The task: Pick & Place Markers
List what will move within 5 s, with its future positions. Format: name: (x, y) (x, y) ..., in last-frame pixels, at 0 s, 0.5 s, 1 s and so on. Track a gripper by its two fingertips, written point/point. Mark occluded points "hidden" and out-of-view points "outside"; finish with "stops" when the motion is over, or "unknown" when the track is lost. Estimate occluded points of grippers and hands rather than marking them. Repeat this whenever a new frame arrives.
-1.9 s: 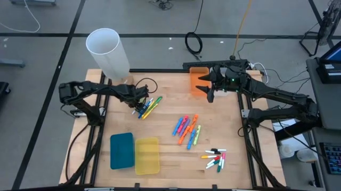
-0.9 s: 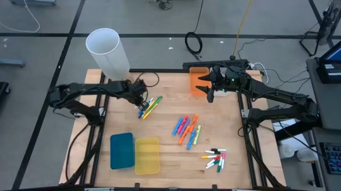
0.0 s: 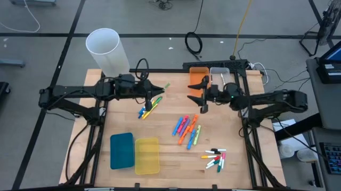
light green and white pen: (161, 91) (162, 95) (162, 95) (170, 88) (194, 77) (210, 75) (217, 79) (222, 82) stops
robot's left gripper: (164, 89)/(164, 91) (165, 94)/(165, 95) (165, 95)/(165, 96) (165, 93)/(165, 97) (158, 91)/(160, 96) (150, 91)/(152, 95) (151, 92)/(153, 96) (148, 93)/(150, 96) (141, 101)/(146, 107) (139, 101)/(144, 106) (141, 103)/(145, 108)
robot's right gripper: (187, 95)/(187, 87) (170, 95)/(170, 85) (162, 96)/(162, 88) (164, 90)/(164, 89) (192, 77)/(192, 77) (213, 71)/(213, 71) (214, 76)/(216, 75) (208, 77)/(211, 74) (200, 88)/(201, 84) (198, 93)/(199, 88) (198, 95)/(199, 90)

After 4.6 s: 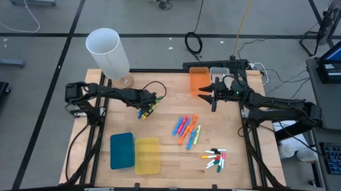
light blue and white pen: (146, 106) (145, 105) (145, 105) (145, 105) (153, 101) (162, 97) (167, 95) (168, 94) (180, 87) (204, 80) (215, 81)
robot's left gripper: (139, 101)/(144, 106) (141, 103)/(146, 108) (141, 107)/(144, 110) (142, 106)/(143, 107) (152, 92)/(153, 93) (167, 93)/(167, 94) (168, 96)/(168, 97) (168, 95)/(168, 97) (168, 93)/(169, 99) (167, 98)/(168, 104) (168, 98)/(169, 104)
robot's right gripper: (198, 94)/(199, 89) (198, 95)/(199, 90) (198, 95)/(198, 90) (198, 95)/(198, 90) (196, 95)/(197, 90) (184, 98)/(185, 90) (171, 98)/(171, 87) (165, 94)/(166, 91) (174, 85)/(174, 84) (204, 78)/(204, 77) (218, 76)/(220, 75)

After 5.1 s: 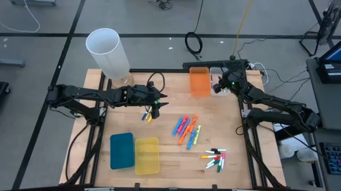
dark blue and white pen: (147, 111) (147, 111) (147, 111) (147, 111) (144, 110) (144, 110) (153, 107) (163, 102) (173, 98) (179, 93) (184, 88)
green marker: (155, 105) (155, 105) (155, 105) (155, 105) (155, 105) (167, 108) (171, 109) (174, 110) (177, 111) stops
robot's left gripper: (167, 97)/(169, 103) (157, 99)/(159, 104) (144, 102)/(147, 105) (142, 107)/(147, 112) (141, 108)/(146, 114) (141, 112)/(141, 112) (148, 98)/(148, 99) (174, 95)/(174, 96) (176, 96)/(176, 97) stops
robot's right gripper: (218, 76)/(222, 74) (211, 78)/(217, 74) (202, 84)/(205, 78) (202, 87)/(204, 80) (202, 89)/(203, 82) (201, 90)/(203, 83) (201, 90)/(203, 83) (194, 96)/(195, 88) (187, 101)/(187, 92) (177, 98)/(177, 90) (173, 95)/(173, 94)

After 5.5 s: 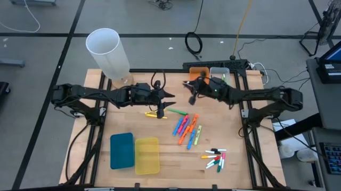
dark blue and white pen: (189, 83) (212, 79) (217, 80) (218, 83) stops
robot's left gripper: (175, 96)/(176, 102) (170, 93)/(171, 99) (170, 92)/(171, 97) (169, 92)/(171, 97) (169, 93)/(170, 97) (168, 94)/(170, 98) (167, 103)/(168, 109) (156, 111)/(157, 117) (154, 114)/(155, 119) (155, 115)/(155, 119) (154, 118)/(154, 119)
robot's right gripper: (183, 83)/(184, 82) (212, 74)/(213, 73) (213, 76)/(214, 75) (218, 73)/(219, 72) (215, 75)/(220, 73) (212, 74)/(220, 70) (202, 97)/(203, 88) stops

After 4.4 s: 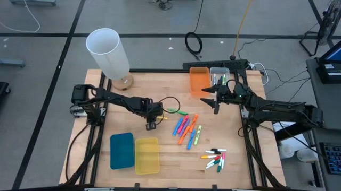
thin yellow pen: (157, 117) (157, 117) (161, 114) (166, 108) (171, 103) (173, 101) (173, 101) (188, 94) (207, 85) (208, 82) (206, 81)
robot's left gripper: (154, 115)/(155, 119) (154, 117)/(154, 119) (160, 114)/(160, 115) (175, 104)/(175, 105) (175, 100)/(175, 102) (175, 101)/(175, 102) (175, 102)/(175, 103) (174, 101)/(174, 102) (173, 101)/(173, 102) stops
robot's right gripper: (201, 98)/(202, 90) (201, 97)/(202, 90) (201, 96)/(202, 88) (194, 96)/(195, 88) (180, 106)/(181, 96) (176, 107)/(177, 97) (172, 102)/(172, 102) (185, 89)/(185, 88) (207, 82)/(208, 81) (204, 77)/(204, 77) (200, 76)/(203, 74)

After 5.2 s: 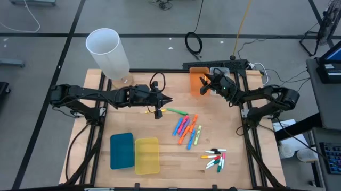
yellow marker: (156, 111) (156, 111) (156, 111) (156, 112) (156, 112) (156, 112) (163, 106) (171, 100) (171, 100) (171, 100) (173, 97)
robot's left gripper: (172, 99)/(172, 100) (170, 101)/(171, 103) (157, 110)/(158, 111) (153, 109)/(155, 113) (153, 112)/(154, 115) (154, 111)/(154, 112) (167, 101)/(167, 102) (172, 100)/(172, 101) (172, 100)/(172, 101) (172, 101)/(172, 102) (174, 96)/(174, 101)
robot's right gripper: (199, 77)/(203, 73) (188, 95)/(190, 89) (185, 107)/(186, 100) (185, 106)/(186, 100) (185, 107)/(186, 100) (185, 106)/(186, 100) (183, 101)/(185, 95) (175, 103)/(176, 95) (173, 105)/(173, 97) (172, 101)/(172, 96) (175, 93)/(175, 91)

